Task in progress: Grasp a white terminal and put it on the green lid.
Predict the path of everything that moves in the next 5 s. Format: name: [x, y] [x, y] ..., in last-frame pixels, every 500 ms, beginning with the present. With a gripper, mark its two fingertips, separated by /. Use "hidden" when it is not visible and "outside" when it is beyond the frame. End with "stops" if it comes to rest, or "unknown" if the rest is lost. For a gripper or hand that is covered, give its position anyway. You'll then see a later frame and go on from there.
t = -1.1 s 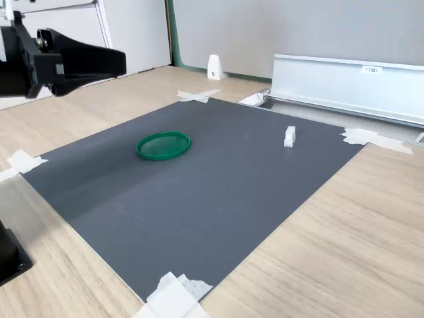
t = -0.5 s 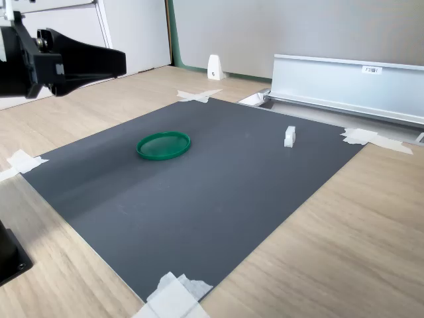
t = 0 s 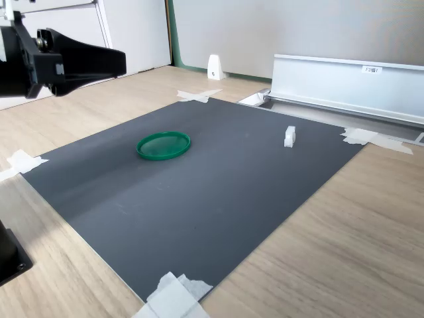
white terminal block: [290, 136] [290, 136] [290, 136] [290, 136] [290, 136] [290, 136] [290, 136] [290, 136] [290, 136] [290, 136] [276, 131]
black robot gripper: [124, 62]/[126, 64] [128, 34]/[131, 33] [164, 60]/[170, 58] [205, 80]/[225, 78] [226, 99]/[261, 101] [239, 126]/[283, 135] [251, 133]/[297, 142] [263, 136]/[310, 145] [264, 138]/[310, 146] [258, 138]/[301, 146] [252, 134]/[285, 140]

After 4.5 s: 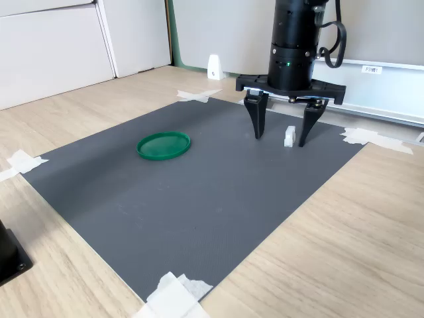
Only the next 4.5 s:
white terminal block: [290, 136] [276, 131] [261, 125] [246, 119] [181, 123] [163, 137] stops
black robot gripper: [258, 138]/[301, 146] [252, 134]/[285, 140] [246, 131]/[269, 135] [239, 127]/[252, 129] [174, 130]/[187, 131] [155, 143]/[171, 143] [148, 131]/[167, 132] [133, 99]/[146, 100] [119, 66]/[125, 67] [110, 46]/[113, 48]

